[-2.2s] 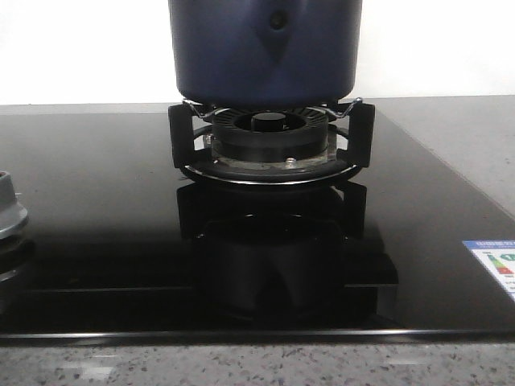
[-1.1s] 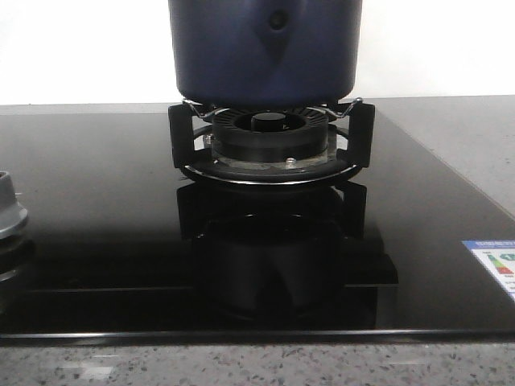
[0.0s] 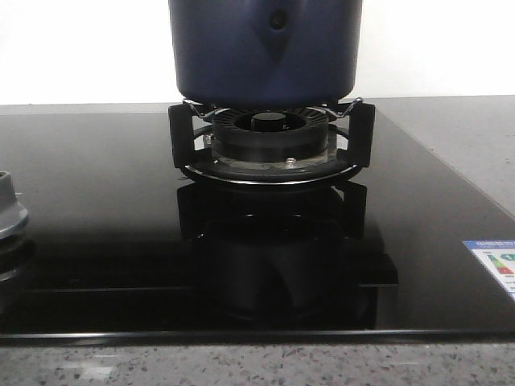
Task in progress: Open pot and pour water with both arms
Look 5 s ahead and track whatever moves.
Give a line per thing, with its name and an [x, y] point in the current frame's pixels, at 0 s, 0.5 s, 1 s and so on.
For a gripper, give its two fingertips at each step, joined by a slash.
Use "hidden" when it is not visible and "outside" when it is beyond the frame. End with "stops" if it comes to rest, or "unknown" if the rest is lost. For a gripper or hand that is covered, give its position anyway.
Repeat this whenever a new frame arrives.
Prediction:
right gripper: outside outside outside outside outside outside outside outside [497, 83]/[512, 72] [502, 80]/[513, 71] [509, 77]/[513, 69]

